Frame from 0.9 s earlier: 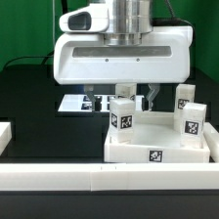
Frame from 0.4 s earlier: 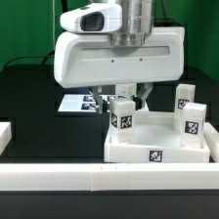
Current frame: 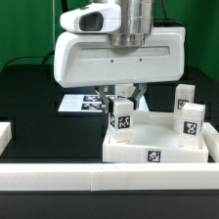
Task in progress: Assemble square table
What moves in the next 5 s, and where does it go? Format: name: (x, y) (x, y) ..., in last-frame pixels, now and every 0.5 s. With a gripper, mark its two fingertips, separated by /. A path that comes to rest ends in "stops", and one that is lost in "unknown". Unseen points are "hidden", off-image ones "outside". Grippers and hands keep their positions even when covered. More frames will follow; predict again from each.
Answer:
gripper: (112, 111)/(129, 110) (111, 110)/(129, 111) (115, 110)/(129, 113) (116, 110)/(127, 114) (111, 108)/(143, 116) (105, 110)/(145, 114) (102, 112)/(142, 110) (108, 112)/(134, 111) (112, 111)/(130, 112) (114, 110)/(130, 113) (118, 110)/(129, 115)

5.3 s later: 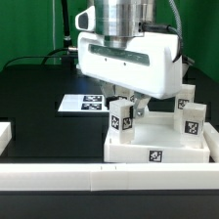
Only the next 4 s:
white table leg: (122, 122) (122, 122) (122, 122) (122, 122) (121, 122) (121, 122) (118, 123) (113, 122) (109, 122)
white square tabletop with legs: (156, 134) (156, 134) (156, 134) (156, 134) (155, 134) (155, 135) (154, 135) (150, 136) (147, 136)
gripper: (114, 108)/(134, 116) (107, 108)/(145, 114) (103, 110)/(145, 113) (103, 113)/(142, 110) (111, 112)/(132, 111) (112, 112)/(130, 111) (111, 111)/(128, 113) (105, 109)/(120, 113) (99, 85)/(132, 89)

